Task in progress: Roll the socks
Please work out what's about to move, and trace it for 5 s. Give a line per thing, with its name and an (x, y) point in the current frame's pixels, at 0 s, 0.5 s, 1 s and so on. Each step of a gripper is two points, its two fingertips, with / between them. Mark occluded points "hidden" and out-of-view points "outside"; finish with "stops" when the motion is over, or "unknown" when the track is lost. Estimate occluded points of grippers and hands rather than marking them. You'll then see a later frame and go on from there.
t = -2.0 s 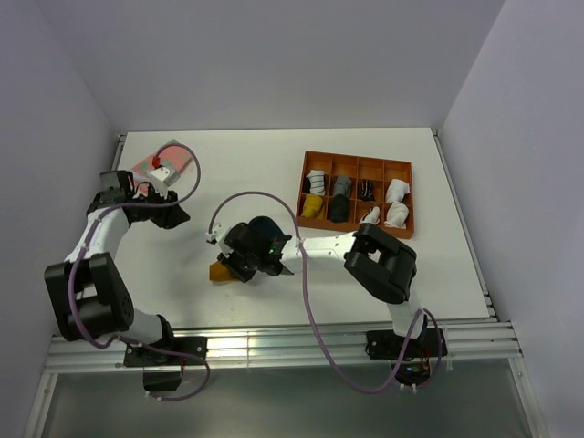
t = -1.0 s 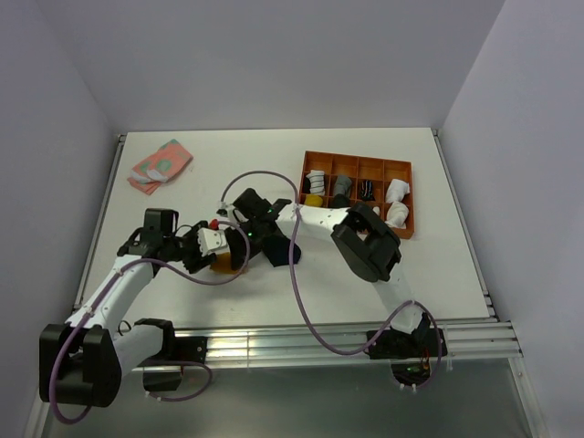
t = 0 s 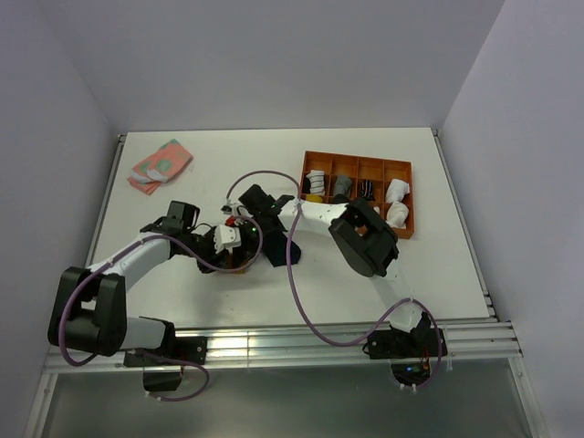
mustard yellow sock: (231, 265) (230, 263) (230, 261) (230, 262) (229, 263) (228, 264) hidden hidden (224, 262) (225, 259) (232, 250)
robot's left gripper: (227, 254)/(229, 267) (229, 257)/(230, 261) (229, 257)/(230, 261) (230, 257)/(230, 260) (231, 259)/(231, 261) (230, 261)/(231, 263) (230, 263)/(230, 264) (228, 265)/(229, 266) (229, 259)/(229, 261) (217, 230)/(219, 232) (181, 205)/(183, 206)
robot's right gripper: (235, 267)/(238, 266) (236, 267)/(240, 266) (247, 269)/(257, 266) (252, 273)/(265, 263) (225, 269)/(236, 251) (235, 275)/(243, 257) (233, 276)/(241, 259) (233, 275)/(238, 263) (232, 274)/(237, 264) (232, 271)/(238, 262) (240, 260)/(246, 253)

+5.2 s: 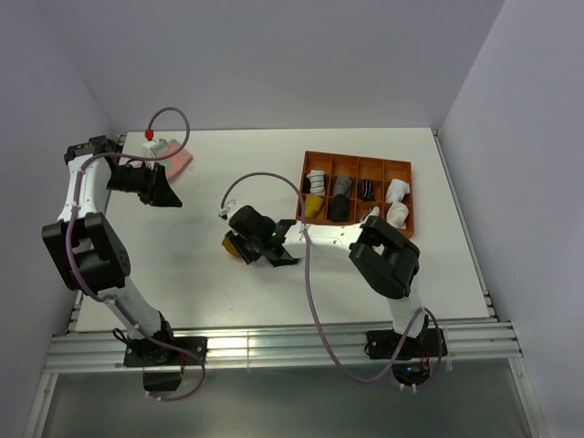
mustard yellow sock: (235, 247) (265, 199) hidden hidden hidden hidden hidden hidden hidden hidden hidden
robot's right gripper: (243, 254)/(250, 248) (257, 214)/(265, 210) (324, 154)/(333, 154) (328, 144)/(336, 143) (325, 154)/(333, 153) (316, 165)/(323, 163) (315, 168)/(322, 166) (319, 172)/(327, 171) (319, 173)/(326, 171) stops

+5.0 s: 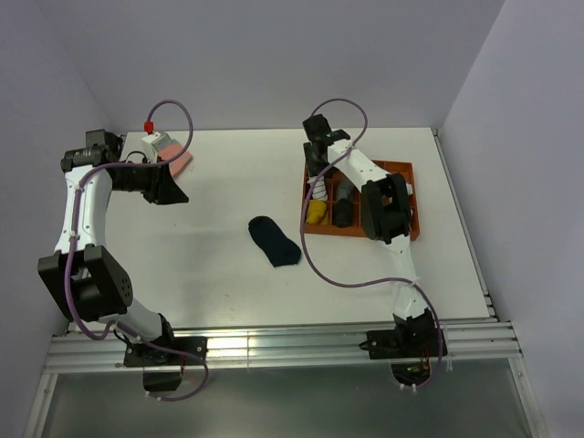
dark navy sock: (274, 242) (274, 242) (274, 242) (274, 242) (274, 242) (274, 242) (274, 242) (274, 242) (276, 243) (268, 247) (258, 256)
robot's left gripper: (185, 196)/(188, 198) (185, 196)/(189, 198) (193, 203)/(197, 206) (235, 226)/(242, 235) (273, 250)/(278, 259) (282, 251)/(286, 259) (285, 258)/(289, 266) (286, 257)/(290, 264) (293, 260)/(293, 260) (270, 257)/(270, 258) (253, 274)/(253, 274)
robot's right gripper: (316, 176)/(329, 174) (318, 167)/(331, 166) (317, 154)/(332, 154) (330, 175)/(343, 177) (335, 194)/(348, 196) (336, 199)/(348, 201) (335, 200)/(347, 202) (336, 204)/(348, 205) (333, 207)/(344, 208) (325, 211)/(335, 210) (290, 238)/(300, 233)

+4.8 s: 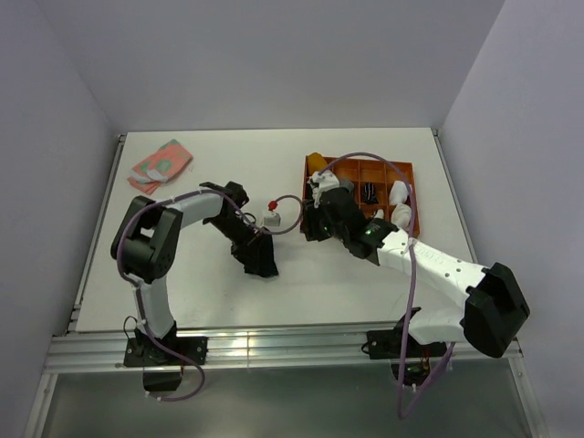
robot's left gripper: (259, 270)/(259, 270) (251, 277)/(251, 277) (250, 276)/(250, 276) (250, 276)/(250, 276) (248, 274)/(248, 274) (242, 252)/(242, 253) (230, 236)/(232, 238) (239, 250)/(242, 262) (243, 259)/(245, 273) (247, 264)/(249, 277) (250, 264)/(251, 274)
robot's right gripper: (302, 226)/(312, 223) (270, 261)/(279, 253) (254, 285)/(262, 274) (251, 281)/(257, 273) (255, 277)/(255, 277) (255, 279)/(255, 279) (255, 269)/(255, 269) (255, 270)/(255, 270) stops

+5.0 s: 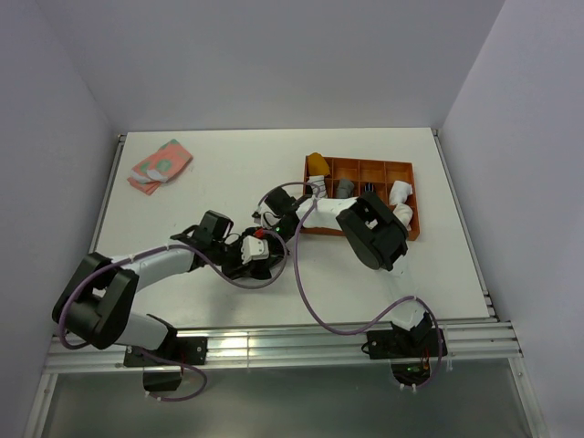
dark navy sock: (256, 256) (256, 255) (249, 264) (243, 272) (237, 280) (238, 281) (238, 281) (242, 276) (245, 273) (248, 265) (251, 260)
robot's left gripper: (250, 263)/(251, 274) (251, 272)/(251, 273) (246, 286)/(246, 286) (238, 287)/(238, 287) (234, 295)/(234, 295) (233, 296)/(233, 296) (233, 295)/(233, 295) (235, 292)/(235, 292) (239, 263)/(239, 264) (220, 248)/(222, 251) (235, 253)/(237, 266)
robot's right gripper: (258, 274)/(258, 274) (258, 273)/(259, 273) (269, 257)/(277, 257) (269, 259)/(277, 255) (247, 286)/(252, 278) (233, 305)/(239, 293) (239, 303)/(244, 293) (241, 296)/(241, 296) (245, 290)/(245, 290) (252, 281)/(252, 281) (253, 279)/(254, 279)

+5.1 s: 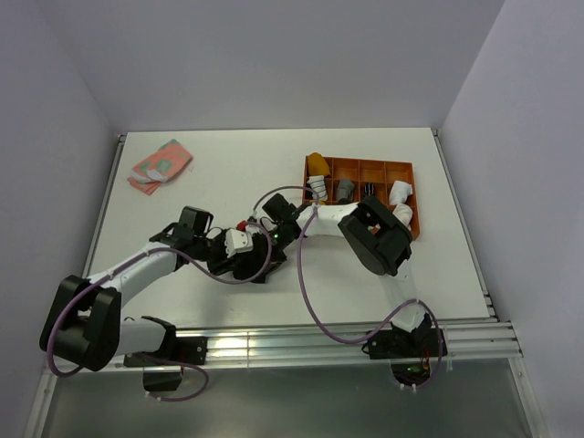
dark navy sock: (252, 260) (253, 261) (253, 262) (251, 265) (247, 271) (240, 278) (236, 284) (236, 285) (237, 285) (239, 285) (246, 281)
robot's left gripper: (236, 254)/(238, 267) (243, 261)/(244, 277) (248, 271)/(248, 282) (250, 277)/(250, 277) (244, 283)/(244, 283) (237, 292)/(237, 292) (234, 297)/(234, 297) (234, 296)/(234, 296) (234, 295)/(234, 295) (238, 252)/(238, 255) (202, 217)/(206, 221)
robot's right gripper: (255, 279)/(255, 279) (256, 280)/(256, 280) (255, 279)/(255, 279) (255, 277)/(260, 277) (273, 265)/(285, 265) (261, 276)/(272, 269) (236, 295)/(244, 284) (236, 304)/(243, 292) (240, 296)/(240, 295) (242, 297)/(243, 296) (247, 287)/(248, 286)

